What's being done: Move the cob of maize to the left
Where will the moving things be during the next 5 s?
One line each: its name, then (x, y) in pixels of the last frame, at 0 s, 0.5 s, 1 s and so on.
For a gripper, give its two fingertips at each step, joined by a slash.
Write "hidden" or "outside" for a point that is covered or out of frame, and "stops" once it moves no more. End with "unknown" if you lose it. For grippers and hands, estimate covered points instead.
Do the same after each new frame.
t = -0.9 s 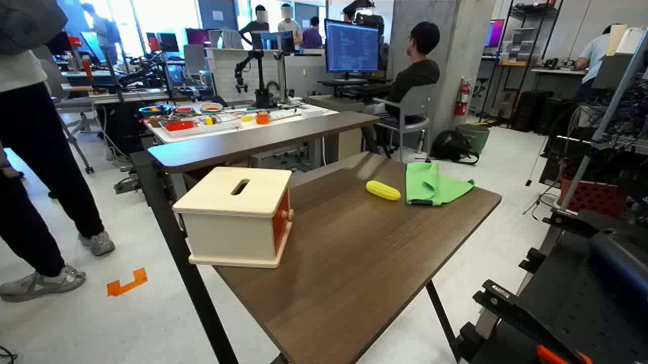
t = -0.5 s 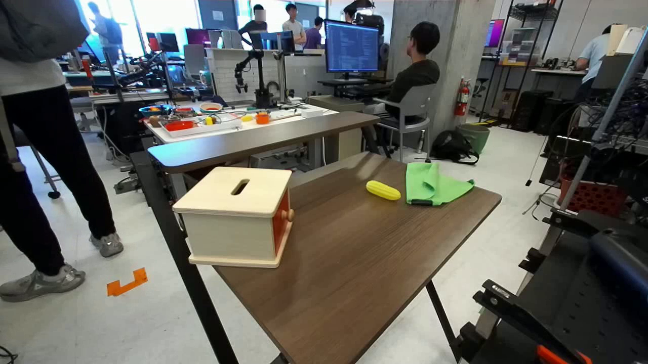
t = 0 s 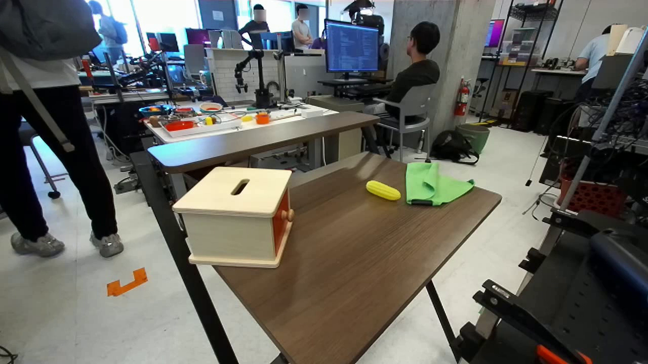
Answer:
yellow corn cob: (383, 190) (383, 190) (383, 190) (383, 190) (383, 190) (383, 190) (383, 190) (381, 187) (378, 184) (379, 171) (378, 168)
gripper: outside outside (520, 8)/(504, 4) (463, 94)/(439, 97) (427, 142)/(399, 145) (410, 167)/(381, 171) (402, 183)/(374, 188) (391, 193)/(370, 197) (384, 193)/(375, 195) (382, 169)/(373, 171) (384, 165)/(376, 168)

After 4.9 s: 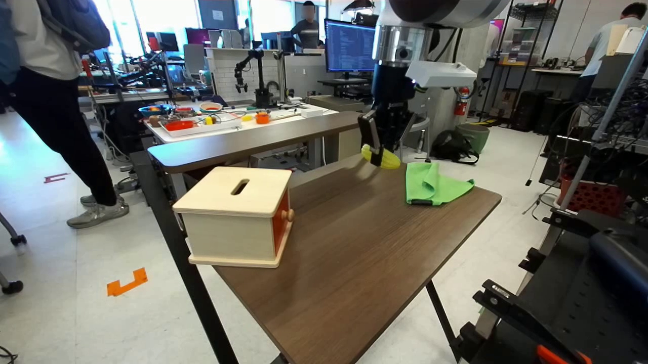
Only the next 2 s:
yellow corn cob: (381, 157) (371, 200) (365, 241) (373, 263) (378, 263)
gripper: (385, 162)/(377, 164) (370, 191)/(362, 196) (369, 247)/(361, 255) (377, 266)/(370, 276) (382, 249)/(363, 273)

